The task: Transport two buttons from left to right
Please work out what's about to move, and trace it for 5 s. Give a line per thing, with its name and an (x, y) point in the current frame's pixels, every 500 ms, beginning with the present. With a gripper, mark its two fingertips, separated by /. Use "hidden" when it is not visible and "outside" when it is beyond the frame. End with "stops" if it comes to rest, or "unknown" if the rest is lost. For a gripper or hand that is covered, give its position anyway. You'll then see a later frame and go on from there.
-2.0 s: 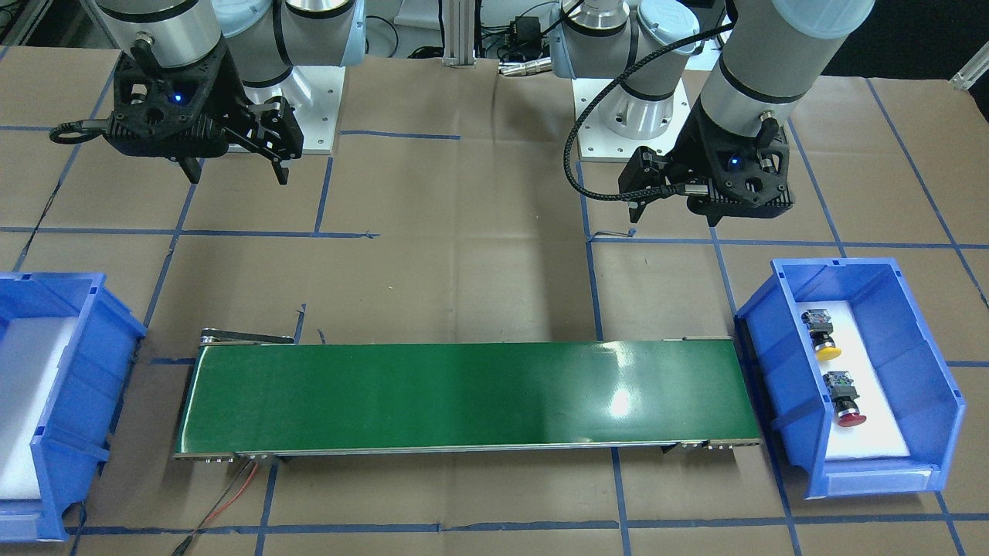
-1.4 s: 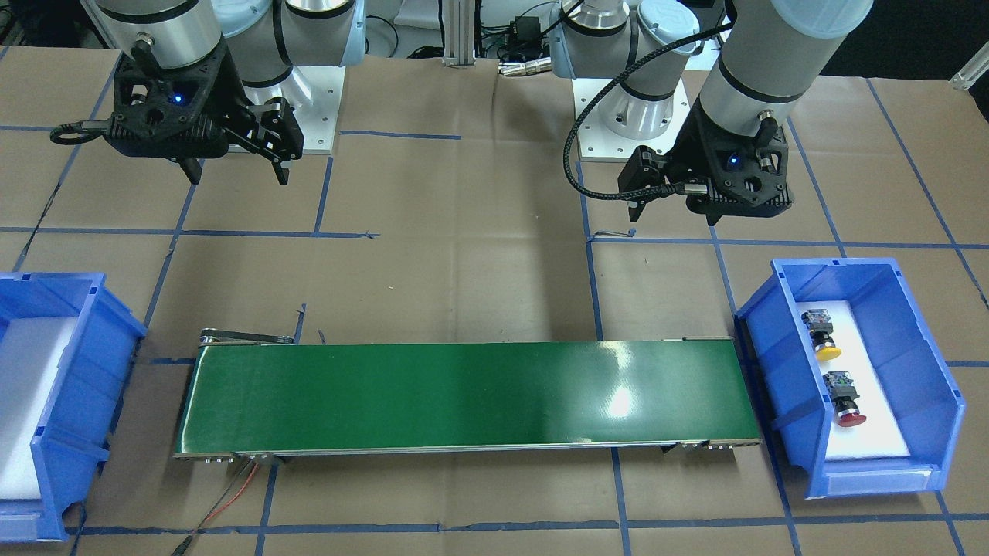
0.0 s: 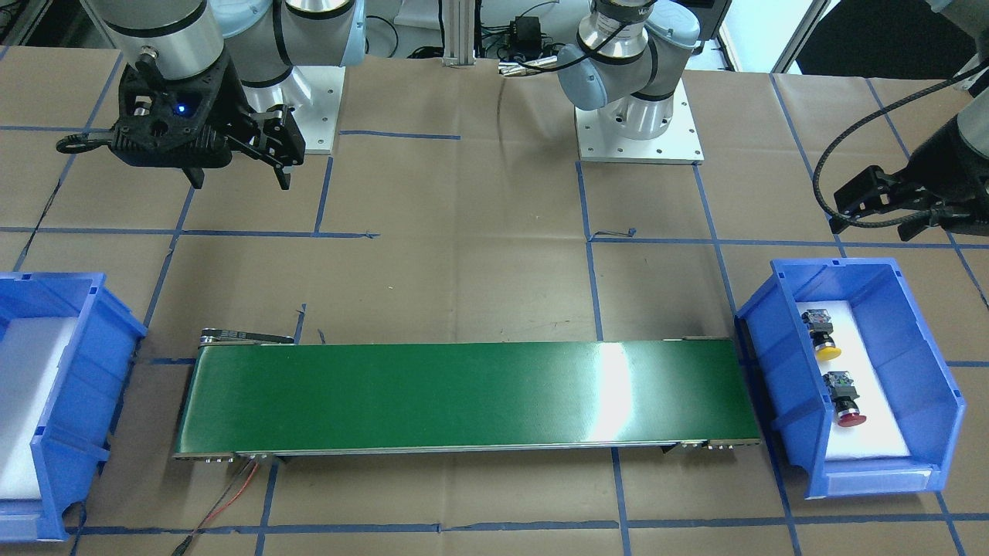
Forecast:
yellow push button: (822, 334) (822, 334) (822, 334) (822, 334) (822, 334) (822, 334) (824, 335) (841, 330) (871, 308) (874, 302) (793, 322)
robot's left gripper: (896, 237)/(833, 231) (902, 263)/(844, 258) (879, 296)/(823, 293) (869, 323)/(815, 321) (851, 329)/(800, 327) (841, 328)/(791, 327) (827, 333)/(802, 333) (842, 334)/(819, 333) (874, 299)/(850, 299) (878, 297)/(850, 294) (807, 318)/(777, 315)

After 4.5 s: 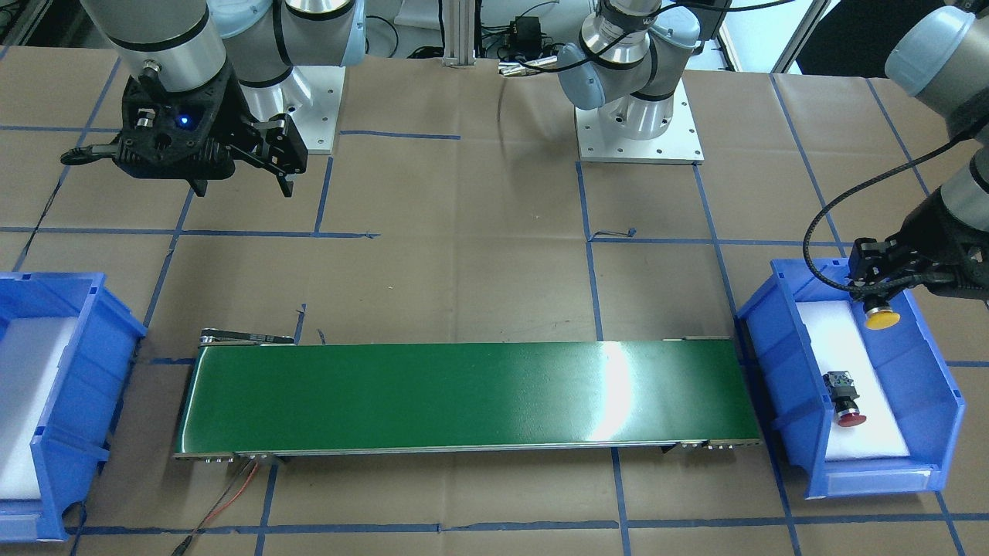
yellow push button: (876, 301) (795, 321) (713, 342) (667, 359) (661, 374) (653, 377) (644, 381) (631, 381) (616, 380) (601, 380) (587, 381)
robot's left gripper: (879, 296)/(851, 294) (810, 317)/(780, 315) (704, 330)/(676, 328) (672, 353)/(645, 351) (671, 364)/(645, 362) (669, 368)/(643, 367) (698, 365)/(637, 364) (720, 320)/(653, 319) (758, 297)/(687, 295) (853, 297)/(782, 293) (930, 317)/(863, 311)

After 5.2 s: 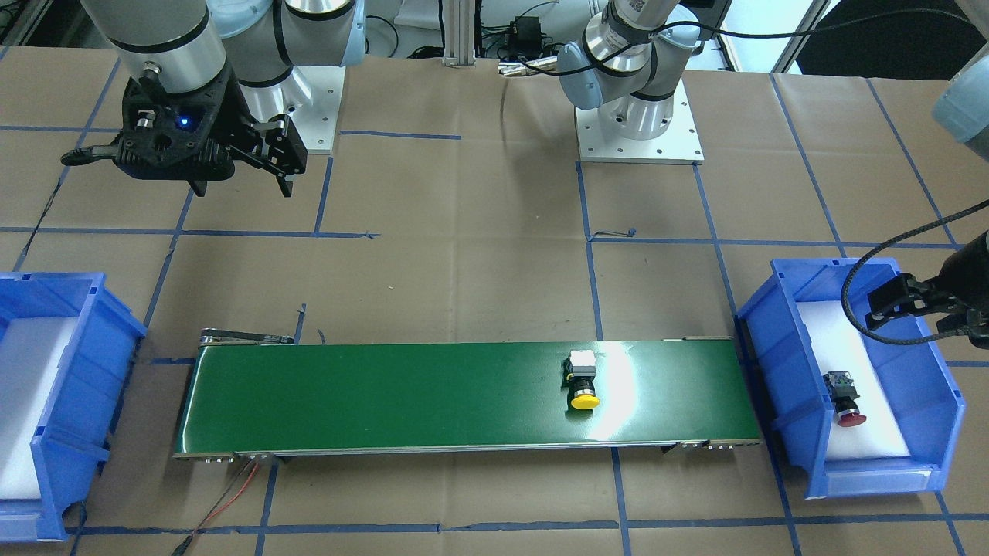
yellow push button: (581, 381) (569, 381) (555, 381) (541, 381) (528, 381) (514, 381) (500, 382) (485, 383) (471, 383) (456, 383) (441, 383)
red push button: (844, 398) (844, 398) (844, 398) (845, 399) (849, 401) (853, 402) (866, 381) (883, 349) (890, 322) (833, 325) (775, 329)
robot's left gripper: (935, 331)/(869, 324) (915, 368)/(853, 361) (895, 389)/(837, 383) (878, 396)/(823, 390) (869, 398)/(825, 394) (859, 404)/(834, 401) (880, 389)/(853, 386) (913, 336)/(884, 332) (900, 318)/(869, 314) (809, 320)/(777, 317) (744, 323)/(712, 320)
robot's right gripper: (285, 193)/(206, 192) (286, 194)/(208, 193) (286, 194)/(207, 193) (287, 194)/(208, 193) (287, 194)/(209, 194) (291, 204)/(214, 204) (293, 226)/(216, 226) (298, 265)/(221, 267) (307, 310)/(231, 314) (314, 356)/(241, 359) (318, 361)/(247, 365)

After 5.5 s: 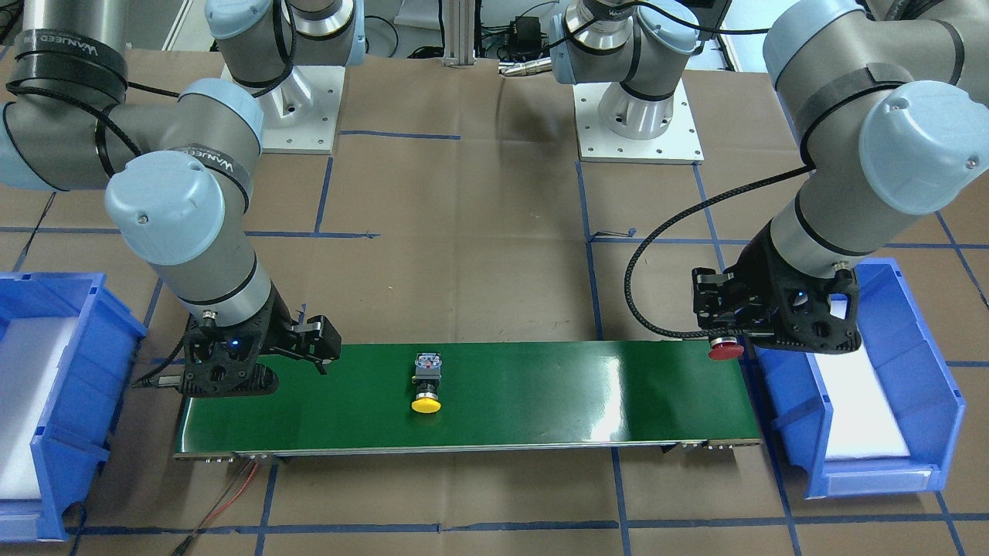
yellow push button: (427, 383) (411, 383) (396, 384) (381, 385) (365, 385) (349, 386) (335, 387) (321, 387) hidden hidden hidden
red push button: (722, 332) (711, 343) (698, 361) (689, 377) (682, 386) (675, 386) (661, 387) (647, 387) (632, 388) (616, 389) (600, 389)
robot's left gripper: (734, 324)/(702, 321) (723, 333)/(692, 330) (711, 352)/(681, 348) (703, 376)/(675, 372) (695, 384)/(667, 380) (695, 383)/(664, 379) (729, 371)/(665, 364) (740, 288)/(672, 280) (734, 217)/(665, 209) (726, 211)/(654, 201) (722, 225)/(651, 216)
robot's right gripper: (322, 369)/(252, 372) (325, 372)/(256, 375) (325, 371)/(256, 374) (326, 370)/(258, 373) (345, 371)/(278, 372) (356, 379)/(292, 379) (358, 384)/(296, 384) (338, 384)/(307, 385) (254, 351)/(220, 352) (10, 291)/outside outside

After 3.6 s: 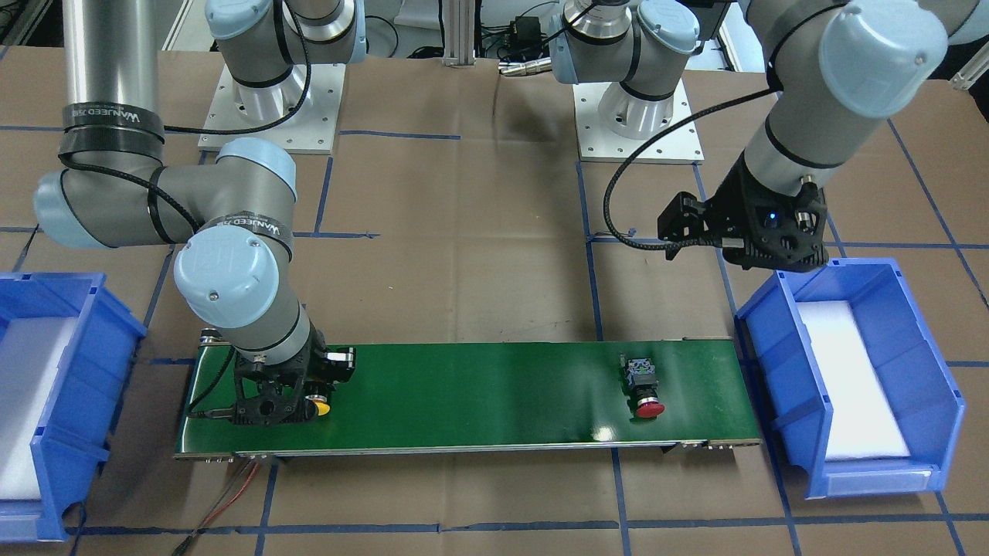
yellow push button: (317, 388) hidden hidden hidden (18, 361) (31, 363) (45, 364) stops
red push button: (643, 388) (627, 388) (611, 389) (595, 389) (580, 389) (563, 389) (547, 389) (531, 390) (515, 391) (498, 391) (483, 391)
robot's left gripper: (739, 264)/(670, 255) (731, 209)/(660, 200) (724, 216)/(652, 207) (722, 225)/(650, 216) (723, 219)/(651, 209) stops
robot's right gripper: (329, 384)/(300, 385) (186, 326)/(150, 326) outside outside (32, 366)/outside (55, 363)/(26, 366) (65, 363)/(29, 366) (52, 359)/outside outside (13, 313)/outside (141, 319)/(55, 324)

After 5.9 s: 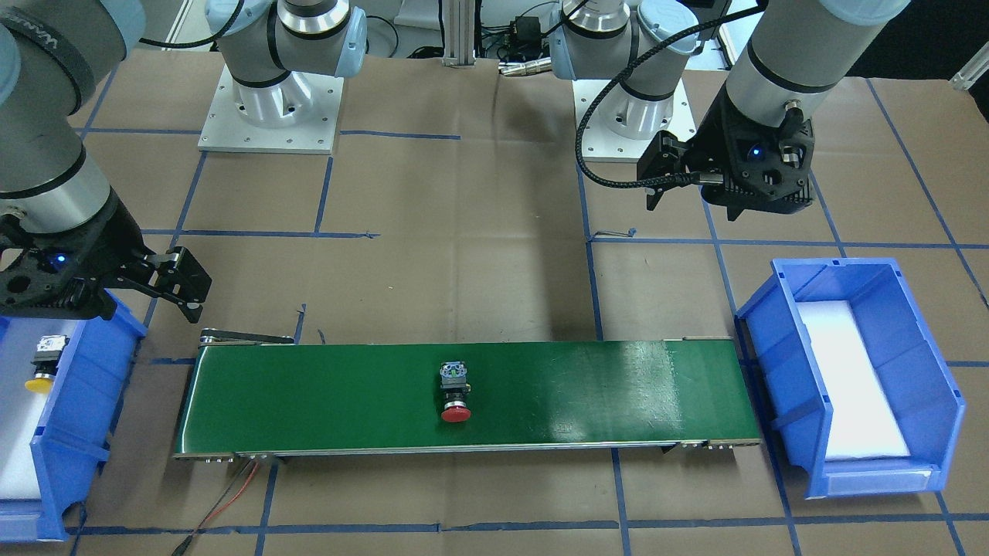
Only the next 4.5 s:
red push button: (454, 392) (439, 392) (423, 392) (408, 392) (391, 394) (376, 394) (360, 395) (345, 395) (330, 395) (320, 395)
robot's right gripper: (194, 318)/(114, 316) (195, 320)/(116, 317) (215, 330)/(138, 327) (266, 345)/(193, 343) (303, 364)/(231, 365) (328, 367)/(261, 369) (343, 372)/(278, 372) (353, 376)/(290, 375) (356, 382)/(295, 381) (344, 386)/(290, 384)

